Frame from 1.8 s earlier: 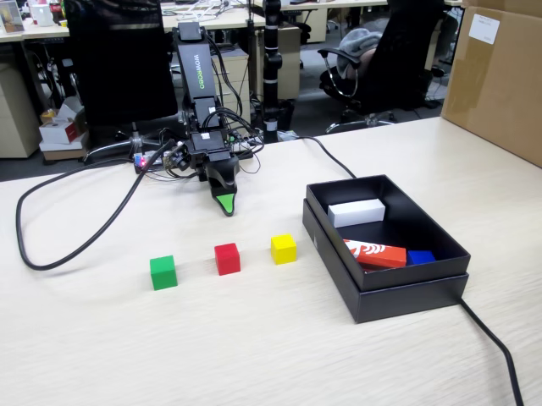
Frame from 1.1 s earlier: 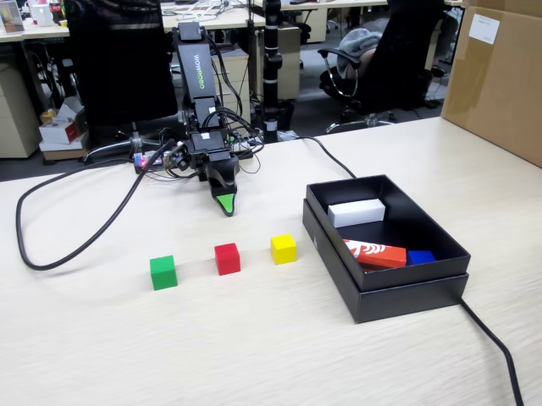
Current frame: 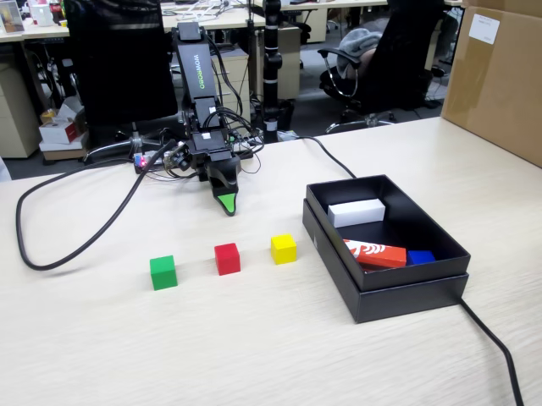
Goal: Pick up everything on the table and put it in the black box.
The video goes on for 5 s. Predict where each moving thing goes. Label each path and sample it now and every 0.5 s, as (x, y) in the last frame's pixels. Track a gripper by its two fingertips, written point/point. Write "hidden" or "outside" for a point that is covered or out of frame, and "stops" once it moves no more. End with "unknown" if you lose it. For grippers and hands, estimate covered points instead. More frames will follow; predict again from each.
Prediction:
green cube: (163, 272) (163, 272) (163, 272) (163, 272) (163, 272) (163, 272) (163, 272) (163, 272) (161, 252) (192, 200) (289, 159)
black robot gripper: (231, 215)/(231, 189) (224, 200)/(225, 186) (218, 185)/(219, 182) (194, 174)/(194, 171) (165, 198)/(157, 206) (159, 237)/(151, 253) (164, 260)/(162, 280) (164, 269)/(162, 288) (160, 252)/(159, 269) (190, 203)/(194, 217) (284, 166)/(300, 171)

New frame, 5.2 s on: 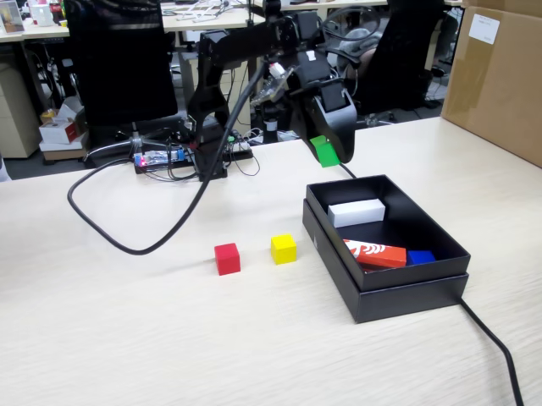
green cube: (330, 152) (348, 191) (354, 209) (359, 228) (362, 239) stops
black robot gripper: (325, 161)/(346, 162) (342, 194)/(362, 200) (344, 183)/(369, 182) (346, 173)/(375, 164) (321, 151)/(352, 134) (255, 183)/(276, 182) (227, 217)/(244, 228) (225, 234)/(241, 244) (224, 241)/(236, 252) (224, 247)/(232, 261) (224, 252)/(228, 266)

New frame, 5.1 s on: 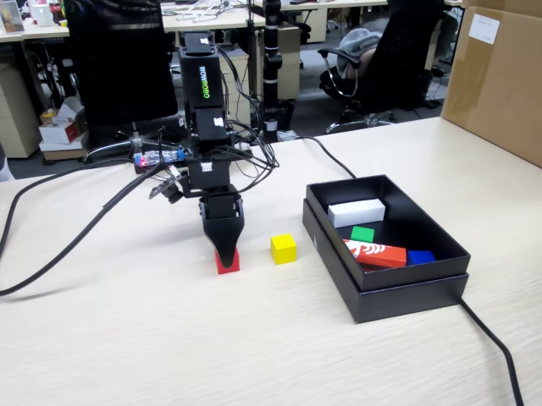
red cube: (227, 258) (227, 233) (301, 137) (332, 175) (361, 209) (379, 227) stops
black robot gripper: (224, 253)/(228, 266) (224, 234)/(228, 248) (293, 146)/(312, 140) (325, 181)/(344, 181) (349, 210)/(371, 215) (342, 204)/(369, 203) (310, 181)/(333, 175) (273, 212)/(294, 220) (278, 235)/(299, 241) (276, 244)/(298, 253) (274, 245)/(294, 257)

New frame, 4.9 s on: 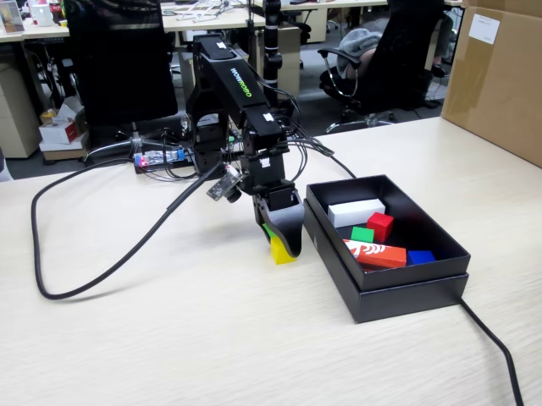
yellow cube: (284, 249) (281, 246) (302, 225) (337, 192) (362, 180) (351, 211) (357, 224) stops
black robot gripper: (274, 245)/(296, 256) (273, 246)/(288, 257) (293, 227)/(309, 236) (328, 196)/(349, 199) (355, 185)/(377, 186) (337, 210)/(358, 214) (329, 203)/(353, 199) (313, 173)/(340, 151) (273, 190)/(290, 171) (234, 207)/(240, 191) (232, 213)/(233, 190)

